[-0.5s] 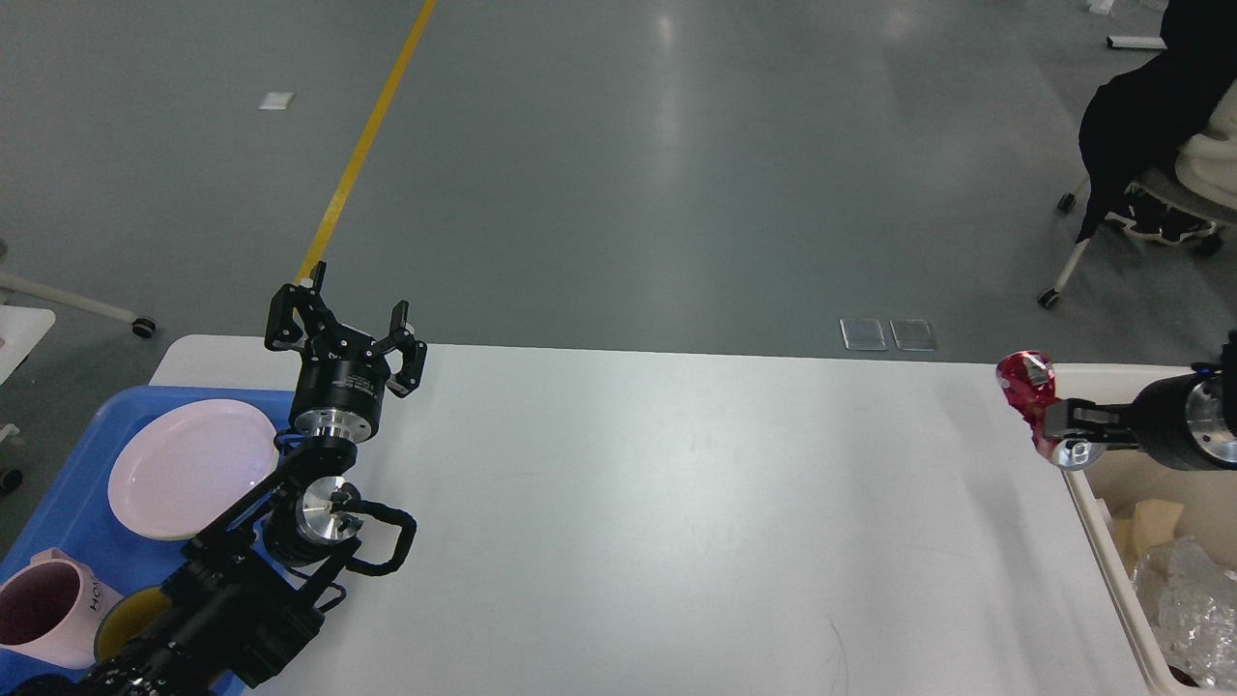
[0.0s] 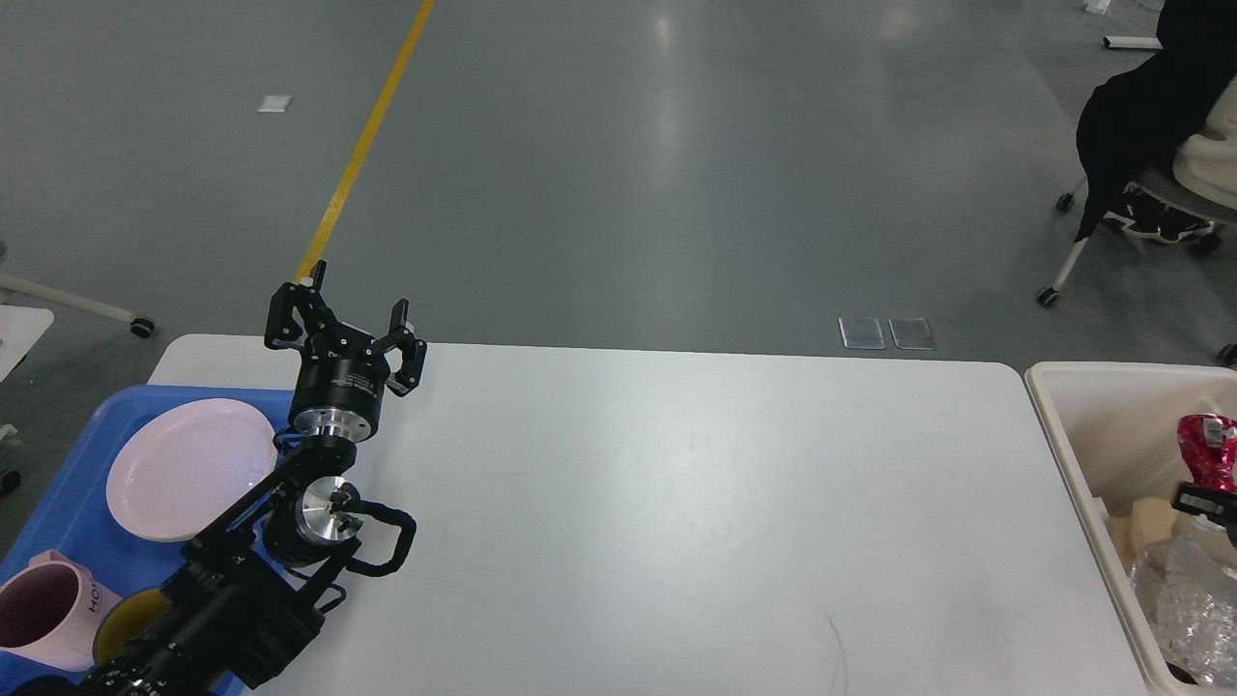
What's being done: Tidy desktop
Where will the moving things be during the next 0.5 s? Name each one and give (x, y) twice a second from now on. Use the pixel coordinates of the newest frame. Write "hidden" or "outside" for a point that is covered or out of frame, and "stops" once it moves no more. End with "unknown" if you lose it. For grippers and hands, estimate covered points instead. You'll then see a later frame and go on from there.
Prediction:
crushed red can: (1218, 474) (1133, 535)

